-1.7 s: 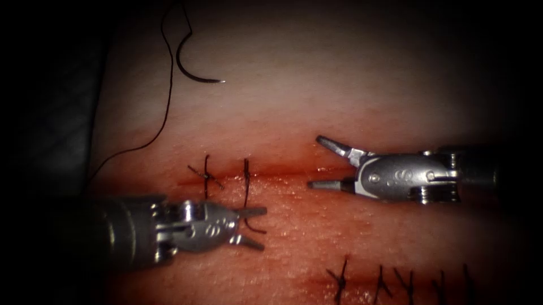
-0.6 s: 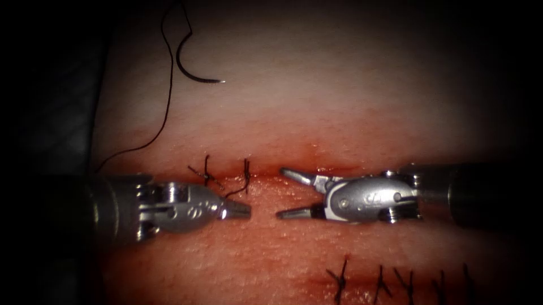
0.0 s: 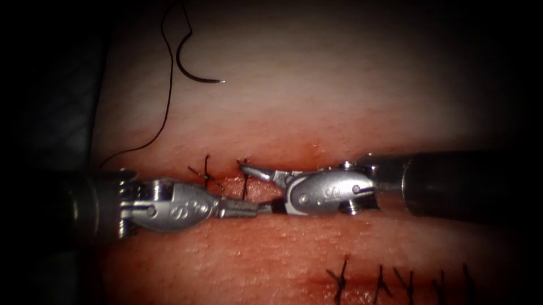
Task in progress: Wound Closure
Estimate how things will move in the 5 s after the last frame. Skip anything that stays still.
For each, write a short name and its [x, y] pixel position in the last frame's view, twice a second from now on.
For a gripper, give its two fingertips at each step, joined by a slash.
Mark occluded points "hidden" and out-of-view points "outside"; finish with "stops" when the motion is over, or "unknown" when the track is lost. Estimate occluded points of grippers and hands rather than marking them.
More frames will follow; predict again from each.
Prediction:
short black thread piece: [243, 211] [243, 212] [243, 213] [300, 222] [367, 220] [354, 219] [313, 229] [293, 241] [272, 253] [265, 247] [257, 241]
left gripper: [257, 207]/[256, 214] [260, 211]/[259, 218] [263, 214]/[262, 222] [319, 233]/[318, 242] [380, 232]/[378, 245] [359, 229]/[361, 266] [316, 235]/[317, 287] [296, 245]/[291, 295] [276, 254]/[265, 303] [268, 250]/[258, 301] [260, 246]/[251, 298]
right gripper: [240, 168]/[246, 211] [221, 164]/[228, 206] [201, 161]/[210, 202] [310, 138]/[306, 185] [379, 126]/[369, 174] [395, 126]/[382, 172] [386, 129]/[373, 176] [374, 135]/[361, 181] [362, 140]/[350, 186] [314, 176]/[306, 205] [265, 212]/[263, 224]

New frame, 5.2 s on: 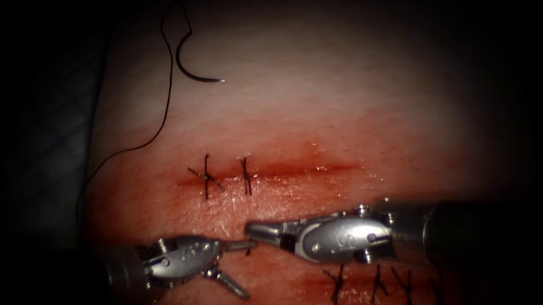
curved suture needle: [192, 65] [192, 65] [192, 65] [192, 65] [192, 65] [192, 65] [195, 71] [199, 78] [235, 103] [250, 143] [255, 159]
long black suture thread: [153, 105] [153, 105] [153, 105] [153, 105] [153, 105] [153, 105] [152, 105] [151, 105] [171, 95] [188, 94] [196, 98]
left gripper: [257, 244]/[249, 297] [242, 249]/[234, 303] [216, 232]/[210, 294] [204, 182]/[202, 249] [205, 123]/[206, 179] [206, 64]/[209, 110] [216, 71]/[218, 100] [229, 96]/[228, 106] [260, 135]/[259, 148] [267, 190]/[265, 203] [271, 206]/[268, 220]
right gripper: [246, 226]/[246, 232] [242, 228]/[242, 234] [254, 220]/[254, 242] [280, 204]/[280, 250] [305, 202]/[304, 249] [331, 200]/[329, 249] [341, 190]/[338, 241] [346, 180]/[343, 231] [333, 134]/[338, 177] [294, 122]/[295, 145] [255, 130]/[262, 150]

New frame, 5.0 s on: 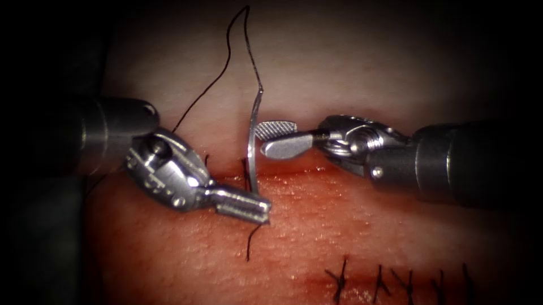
curved suture needle: [255, 159] [259, 163] [262, 166] [268, 170] [287, 165] [305, 143] [299, 126] [287, 119] [284, 121] [280, 132] [279, 154]
long black suture thread: [196, 98] [198, 99] [200, 100] [206, 103] [222, 105] [235, 103] [226, 110] [213, 122] [210, 128] [205, 140] [208, 153]
left gripper: [271, 206]/[268, 220] [274, 210]/[271, 224] [278, 214]/[274, 228] [276, 195]/[266, 243] [277, 178]/[265, 242] [291, 195]/[291, 206] [293, 191]/[293, 200] [293, 198]/[293, 206] [288, 200]/[289, 211] [282, 199]/[284, 219] [274, 203]/[275, 224]
right gripper: [255, 130]/[262, 150] [248, 133]/[256, 151] [240, 135]/[250, 153] [241, 140]/[246, 151] [263, 130]/[265, 141] [286, 103]/[286, 116] [283, 87]/[280, 101] [272, 86]/[269, 101] [268, 90]/[266, 105] [265, 105]/[264, 118] [266, 130]/[265, 142]

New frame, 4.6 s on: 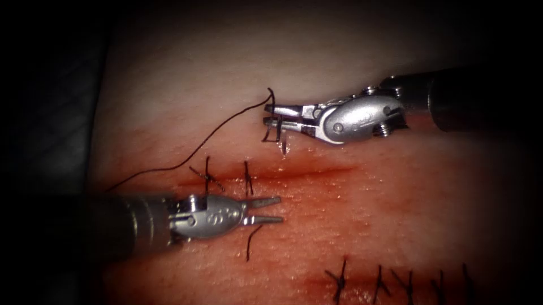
curved suture needle: [279, 134] [279, 158] [279, 183] [280, 189] [280, 186] [281, 178] [281, 174] [284, 176] [287, 180] [287, 179] [284, 175]
long black suture thread: [204, 142] [209, 155] [214, 168] [217, 172] [216, 170] [213, 164] [212, 161] [214, 160] [217, 159] [216, 157] [214, 155]
short black thread piece: [254, 239] [243, 238] [232, 238] [234, 237] [235, 236] [235, 236] [236, 235] [239, 235] [241, 235] [240, 235] [236, 235]
left gripper: [281, 199]/[283, 220] [273, 204]/[273, 225] [265, 208]/[263, 230] [265, 207]/[266, 229] [265, 207]/[268, 229] [265, 208]/[268, 230] [265, 208]/[267, 230] [262, 209]/[264, 230] [258, 211]/[261, 231] [264, 211]/[266, 231] [276, 210]/[277, 230]
right gripper: [265, 108]/[263, 121] [267, 136]/[265, 148] [269, 164]/[267, 175] [273, 166]/[269, 181] [274, 162]/[270, 177] [273, 153]/[271, 166] [272, 151]/[269, 163] [278, 151]/[278, 171] [286, 151]/[288, 181] [286, 150]/[289, 185] [280, 147]/[284, 186]

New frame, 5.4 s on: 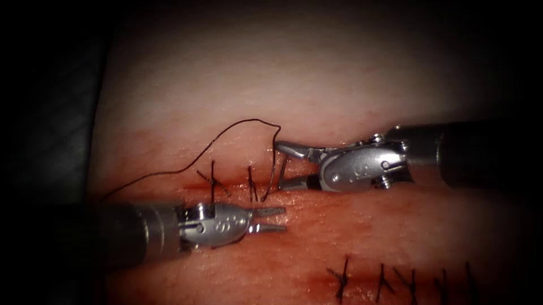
curved suture needle: [283, 172] [282, 169] [283, 158] [292, 145] [290, 147] [289, 160] [288, 167] [287, 172] [286, 178] [293, 177] [295, 176]
long black suture thread: [211, 153] [211, 152] [210, 146] [220, 133] [227, 122] [225, 125] [226, 125] [228, 124] [226, 127] [220, 131] [224, 127]
short black thread piece: [233, 235] [233, 235] [234, 235] [237, 239] [239, 241] stops
left gripper: [285, 210]/[285, 229] [285, 212]/[285, 231] [287, 211]/[288, 229] [297, 203]/[299, 220] [298, 210]/[298, 226] [296, 212]/[296, 228] [293, 214]/[295, 229] [291, 215]/[293, 230] [288, 214]/[289, 232] [282, 206]/[284, 236] [305, 198]/[305, 230]
right gripper: [275, 144]/[279, 186] [273, 141]/[276, 175] [272, 143]/[271, 155] [277, 129]/[276, 141] [273, 111]/[272, 120] [270, 129]/[268, 136] [273, 133]/[270, 141] [277, 132]/[274, 141] [275, 136]/[273, 148] [273, 126]/[276, 152] [301, 108]/[306, 134]

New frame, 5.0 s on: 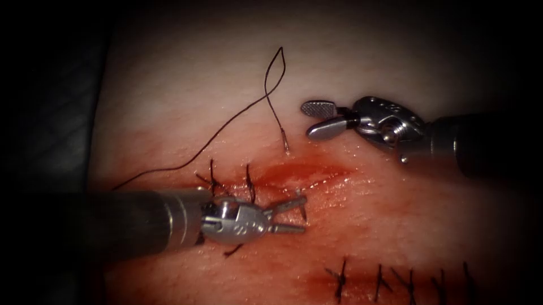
curved suture needle: [295, 176] [295, 176] [295, 189] [298, 205] [295, 184] [291, 153] [286, 122] [292, 143] [300, 170] [304, 171] [308, 173]
long black suture thread: [224, 127] [224, 127] [226, 126] [223, 132] [222, 140] [222, 148] [222, 155] [231, 153] [239, 149] stops
left gripper: [305, 198]/[305, 230] [308, 188]/[307, 213] [311, 206]/[311, 220] [313, 221]/[312, 233] [310, 204]/[308, 217] [305, 180]/[303, 194] [300, 156]/[299, 171] [304, 178]/[303, 193] [307, 205]/[307, 217] [301, 200]/[301, 212] [294, 196]/[294, 206]
right gripper: [301, 108]/[306, 134] [305, 114]/[310, 141] [316, 119]/[322, 146] [320, 141]/[326, 168] [323, 152]/[329, 177] [325, 158]/[332, 182] [327, 165]/[335, 186] [308, 155]/[314, 172] [288, 143]/[294, 156] [292, 144]/[296, 155] [295, 144]/[298, 154]

